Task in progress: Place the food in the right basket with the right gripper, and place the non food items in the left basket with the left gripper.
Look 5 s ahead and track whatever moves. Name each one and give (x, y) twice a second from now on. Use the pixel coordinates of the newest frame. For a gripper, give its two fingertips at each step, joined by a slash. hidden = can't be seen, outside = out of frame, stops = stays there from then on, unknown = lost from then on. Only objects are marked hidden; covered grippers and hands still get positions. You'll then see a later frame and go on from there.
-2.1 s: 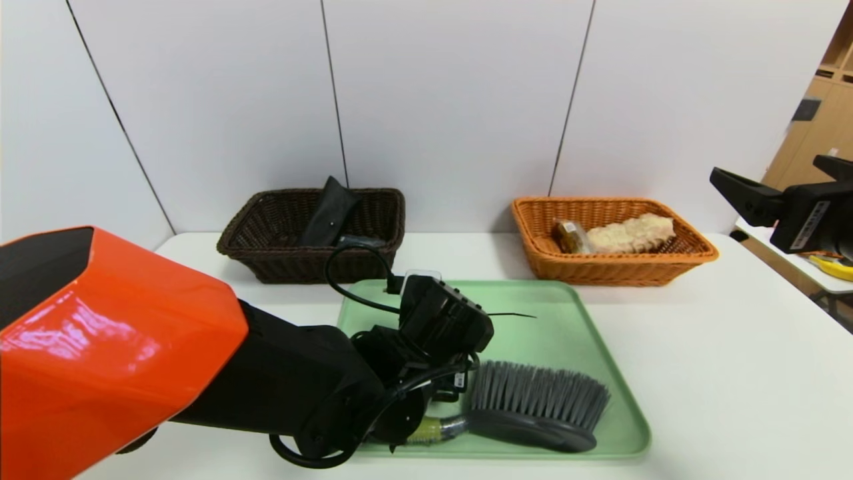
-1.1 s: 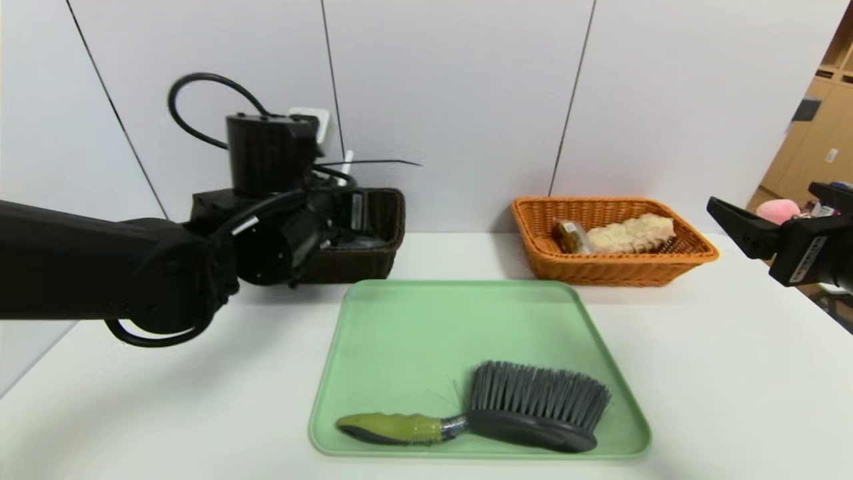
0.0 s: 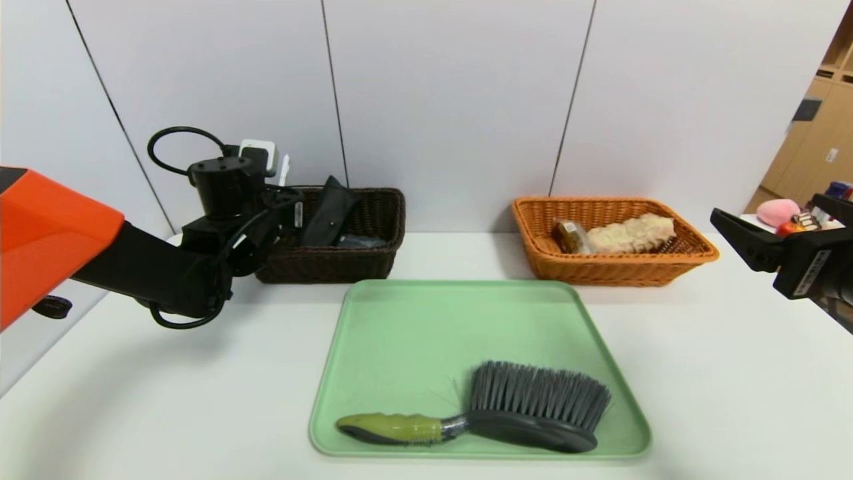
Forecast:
robot's left gripper: (281, 193)/(283, 194) (280, 190)/(282, 191) (276, 194)/(280, 194) (254, 182)/(292, 185) (272, 175)/(321, 197) (343, 232)/(371, 296) (410, 285)/(431, 375) (437, 329)/(448, 440) (455, 352)/(462, 450) (454, 365)/(462, 454) (458, 363)/(468, 446)
robot's right gripper: (721, 220)/(815, 206) (725, 221)/(819, 207) (731, 221)/(827, 207) (737, 218)/(834, 205) (740, 223)/(837, 210) (744, 225)/(842, 213) (748, 230)/(846, 217) (750, 233)/(847, 218) (762, 228)/outside (770, 224)/outside (779, 226)/outside

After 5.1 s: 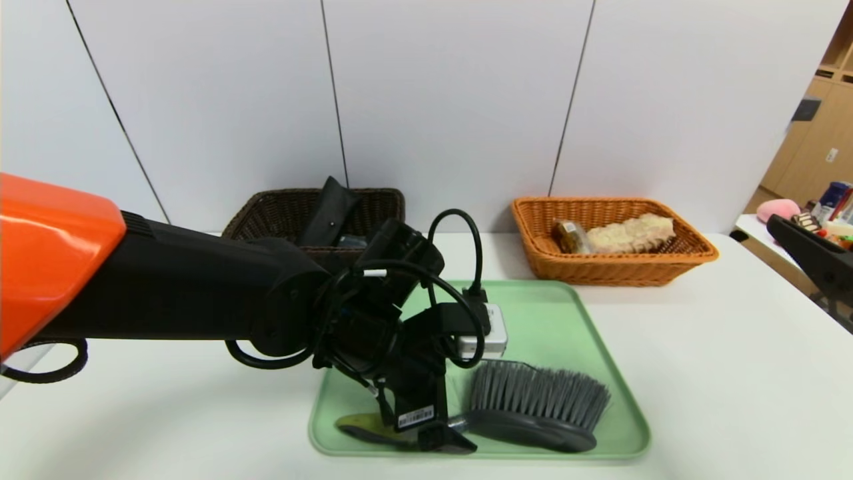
grey brush with green handle: (490, 413) (490, 413) (490, 413) (490, 413) (493, 397) (496, 396) (451, 258) (402, 158) (350, 151) (314, 147) (337, 161)
robot's left gripper: (459, 358)/(469, 440) (455, 356)/(465, 433) (458, 366)/(468, 446) (459, 375)/(466, 443) (460, 401)/(461, 412) (461, 398)/(462, 410) (489, 282)/(494, 292) (344, 150)/(352, 152) (288, 164)/(296, 164) (309, 161)/(317, 163) (313, 185)/(317, 193)
robot's right gripper: (779, 228)/outside (780, 231)/outside (778, 232)/outside (779, 231)/outside (778, 232)/outside (778, 233)/outside (771, 248)/outside (766, 257)/outside (763, 257)/outside (764, 263)/outside (762, 270)/outside

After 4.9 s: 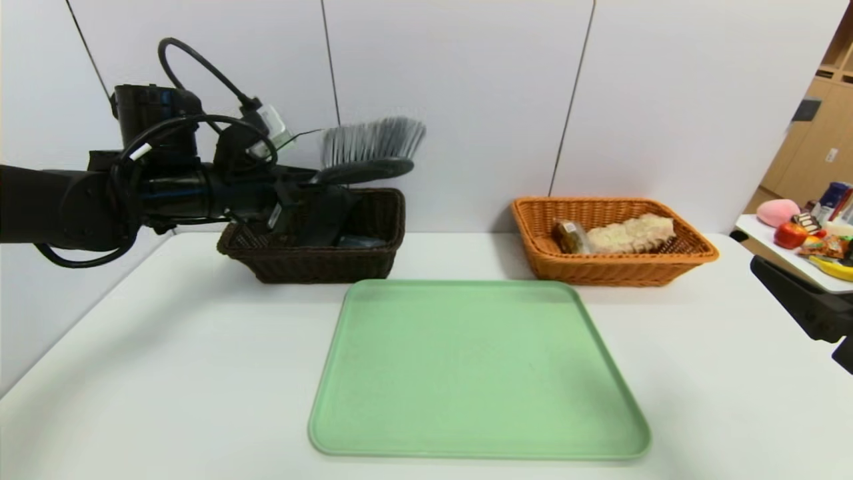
grey brush with green handle: (339, 155) (332, 178) (328, 193) (322, 213) (319, 228) stops
robot's left gripper: (317, 180)/(321, 186) (309, 189)/(312, 197) (311, 191)/(315, 202) (307, 173)/(319, 209) (293, 136)/(326, 167) (203, 164)/(262, 155) (181, 164)/(246, 157) (86, 244)/(175, 238) outside/(83, 384) outside/(54, 453) outside
robot's right gripper: (762, 268)/outside (759, 274)/(851, 258) (753, 274)/(844, 259) (748, 272)/(837, 256) (749, 271)/(839, 256) (752, 266)/(842, 251) (766, 264)/outside (825, 319)/outside outside outside outside

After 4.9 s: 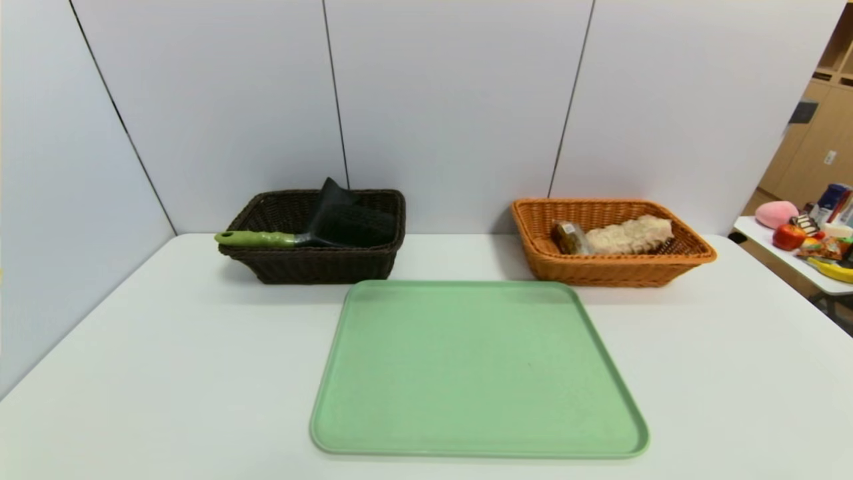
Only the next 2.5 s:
robot's right gripper: outside outside/(801, 386) outside outside stops

